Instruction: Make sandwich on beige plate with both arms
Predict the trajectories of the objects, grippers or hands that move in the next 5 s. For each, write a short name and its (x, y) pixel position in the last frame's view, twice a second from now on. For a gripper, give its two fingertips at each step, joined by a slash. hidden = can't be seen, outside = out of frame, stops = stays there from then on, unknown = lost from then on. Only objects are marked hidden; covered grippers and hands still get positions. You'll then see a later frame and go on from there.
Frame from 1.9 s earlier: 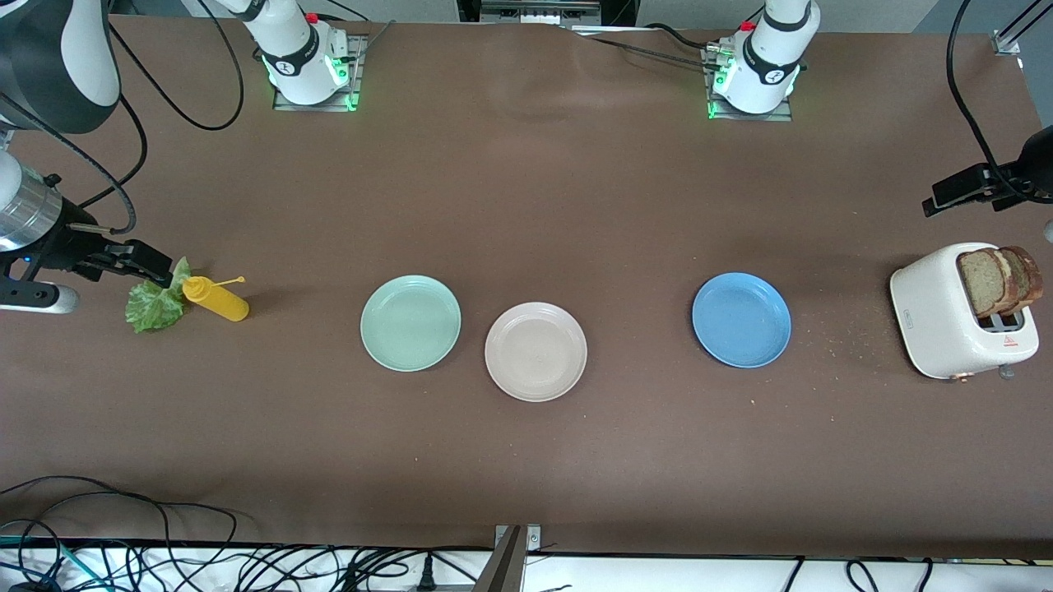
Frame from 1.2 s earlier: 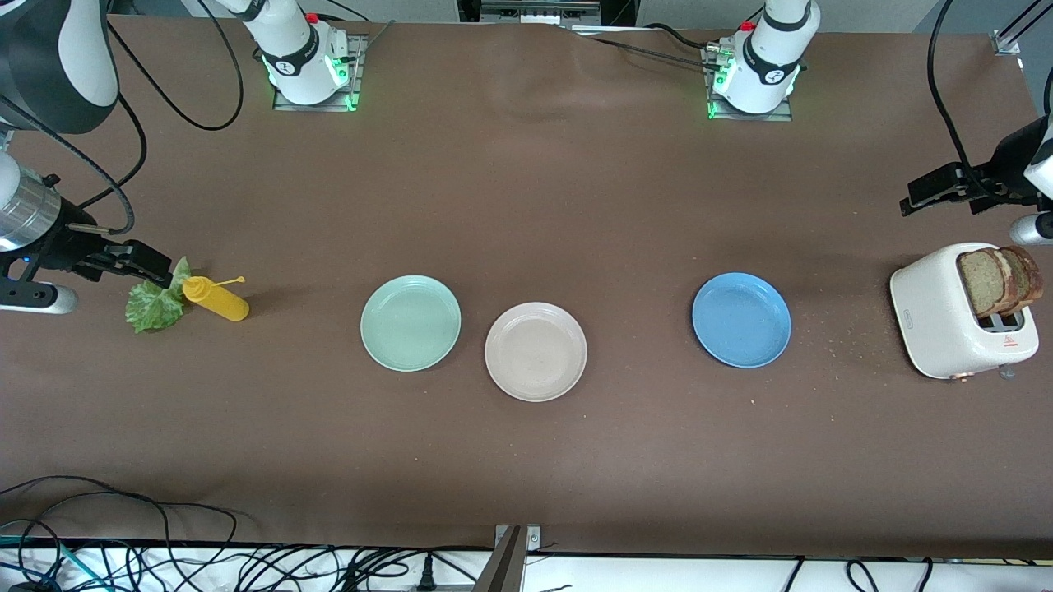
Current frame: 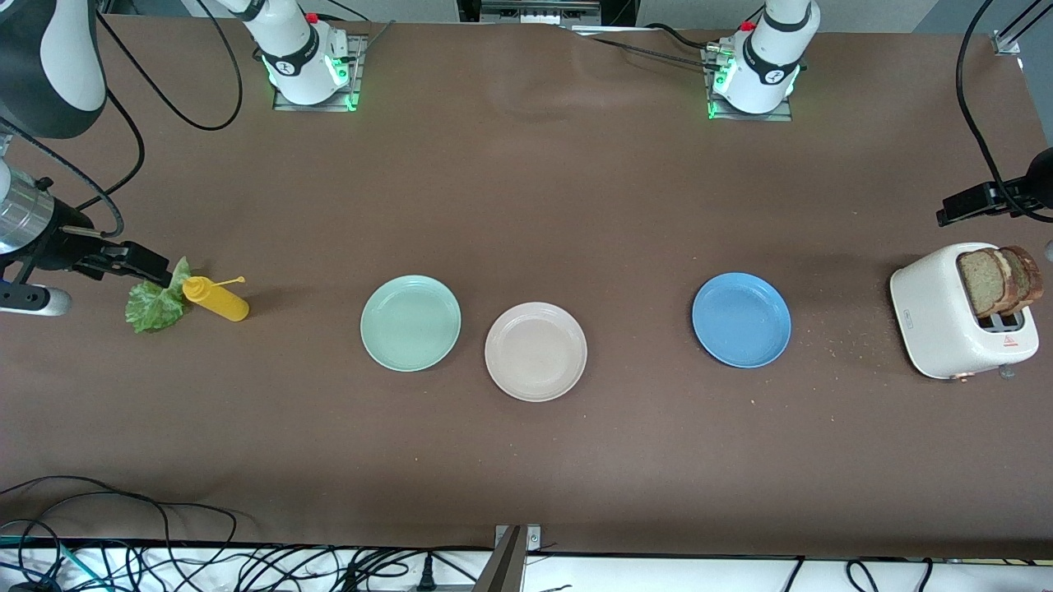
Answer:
robot's left gripper: (941, 218)/(1006, 210) (917, 218)/(985, 213) (902, 206)/(972, 205) (899, 202)/(967, 201) stops

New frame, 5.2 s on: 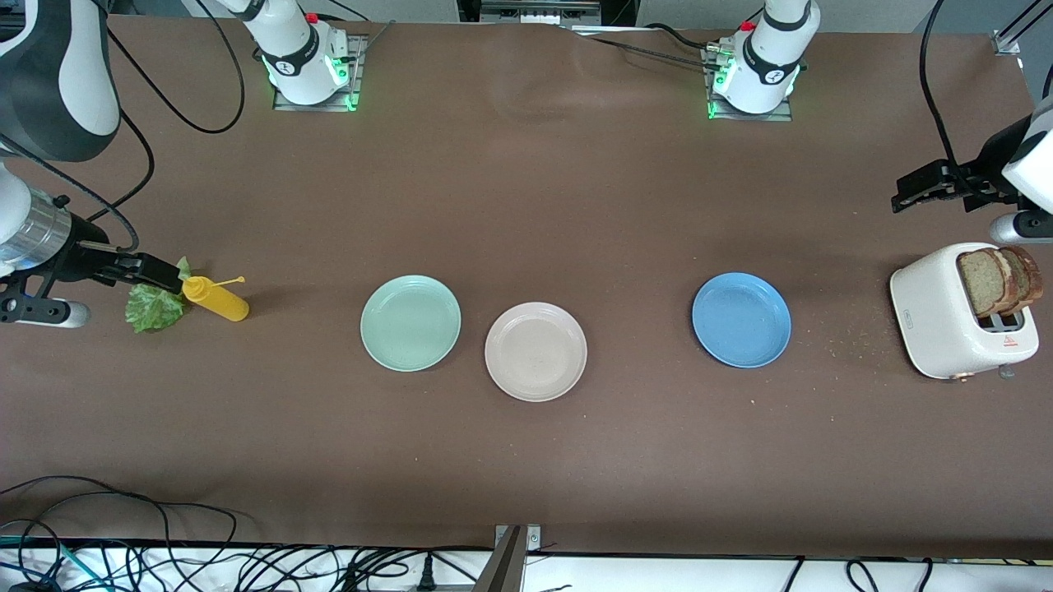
robot's left gripper: (896, 205)/(962, 204) (896, 205)/(962, 205) (895, 205)/(961, 205) (895, 206)/(961, 205) (915, 216)/(982, 213) (971, 246)/(1033, 243) (990, 289)/(1051, 284) (991, 305)/(1047, 298) (969, 311)/(1023, 306) (963, 302)/(1016, 297) (956, 281)/(1002, 275)

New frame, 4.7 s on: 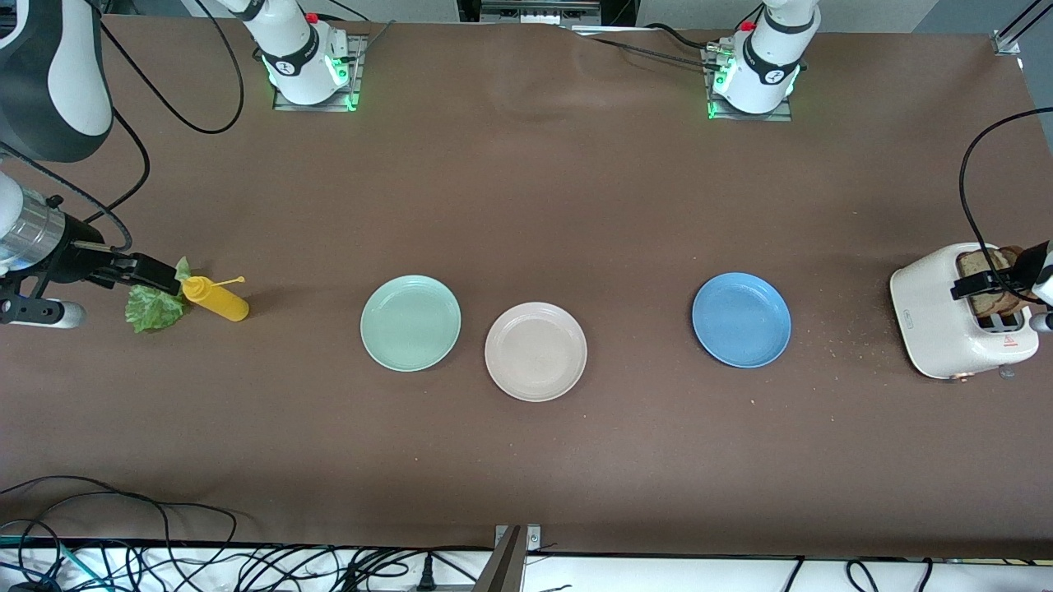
bread slice: (984, 283) (984, 283) (978, 285) (942, 292) (906, 299) (802, 299) (694, 305) (621, 321) (548, 337) (534, 344) (534, 352)
robot's left gripper: (955, 294)/(1006, 288) (960, 269)/(996, 265) (983, 263)/(989, 262) (992, 266)/(997, 266) (958, 272)/(963, 272) (820, 272)/(823, 273) (673, 272)/(675, 273) (591, 304)/(593, 305) (561, 315)/(563, 315) (549, 320)/(550, 321) (547, 325)/(550, 326)
robot's right gripper: (114, 283)/(173, 289) (116, 283)/(175, 289) (117, 283)/(175, 289) (118, 283)/(176, 289) (118, 283)/(176, 289) (118, 283)/(176, 289) (118, 283)/(177, 289) (88, 282)/(147, 288) (27, 269)/(83, 273) (71, 286)/(119, 288) (120, 284)/(163, 287)

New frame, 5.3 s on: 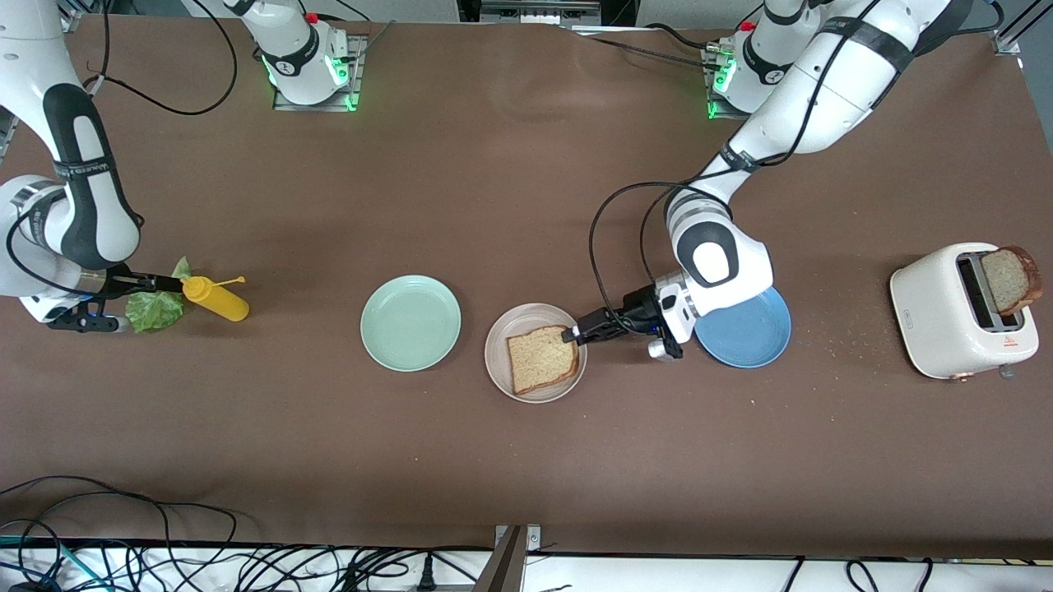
green lettuce leaf: (156, 301) (155, 302) (150, 305) (136, 308) (93, 303) (170, 315) (290, 336) (410, 357) (478, 357) (506, 361) (515, 340)
robot's left gripper: (562, 337)/(572, 340) (586, 355)/(605, 359) (642, 349)/(663, 351) (701, 333)/(728, 333) (766, 322)/(800, 330) (874, 306)/(916, 312) (907, 283)/(955, 282) (876, 255)/(930, 253) (864, 202)/(929, 205) (871, 186)/(936, 189) (890, 186)/(950, 186)
robot's right gripper: (137, 284)/(178, 287) (141, 285)/(180, 289) (154, 288)/(167, 289) (136, 295)/(140, 295) (79, 283)/(82, 283) (145, 293)/(150, 292) (321, 333)/(325, 332) (420, 338)/(423, 339) (502, 345)/(503, 348) (525, 357)/(525, 360) (529, 332)/(530, 334)

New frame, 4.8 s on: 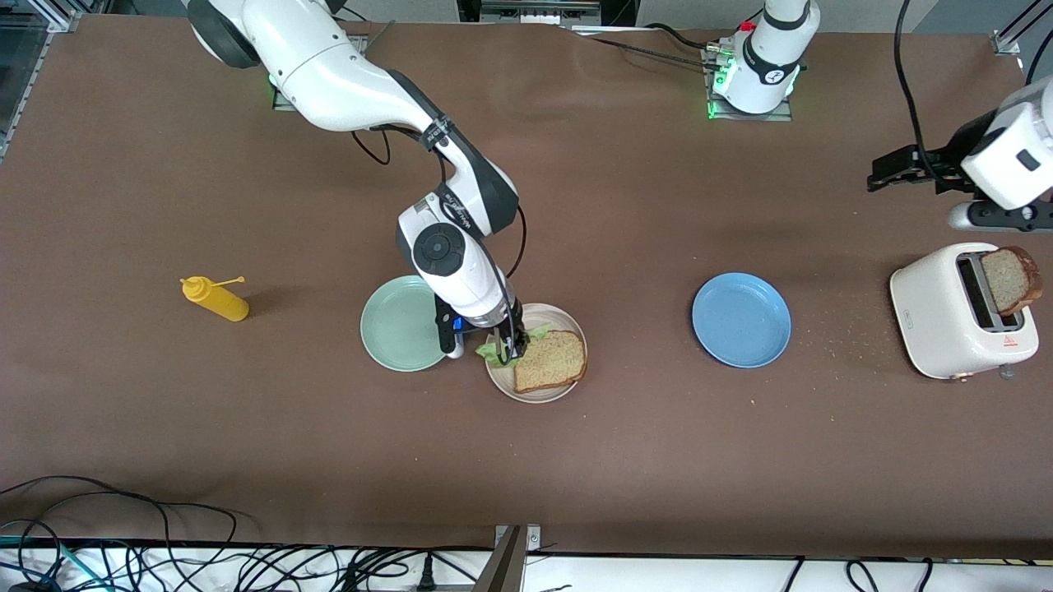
robot's left gripper: (871, 184)/(934, 186) (908, 199)/(968, 197) (910, 201)/(969, 198) (894, 198)/(954, 198) (893, 193)/(954, 193) stops
robot's right gripper: (523, 339)/(524, 342) (539, 324)/(539, 327) (539, 327)/(540, 330) (534, 329)/(541, 343) (529, 327)/(540, 354) (486, 332)/(500, 367) (348, 289)/(382, 316) (185, 265)/(242, 273) (122, 264)/(176, 255) (129, 266)/(174, 242) (134, 282)/(164, 242)

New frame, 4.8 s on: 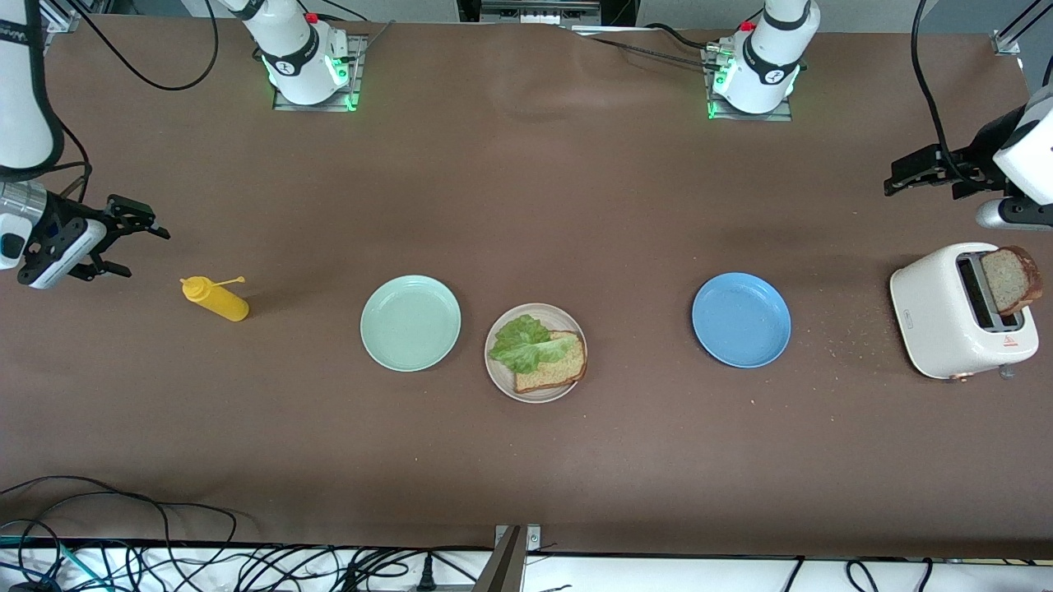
yellow mustard bottle: (217, 298) (217, 298) (217, 298) (219, 301) (225, 314) (230, 327) (294, 351) (343, 364) (373, 362) (399, 358) (410, 353)
robot's right gripper: (130, 272)/(165, 237) (149, 303)/(175, 261) (171, 319)/(195, 278) (190, 325)/(213, 286) (223, 326)/(237, 301) (238, 340)/(245, 327) (292, 372)/(297, 365) (346, 374)/(351, 368) (373, 368)/(378, 362) (386, 361)/(391, 356) (391, 354)/(395, 349)

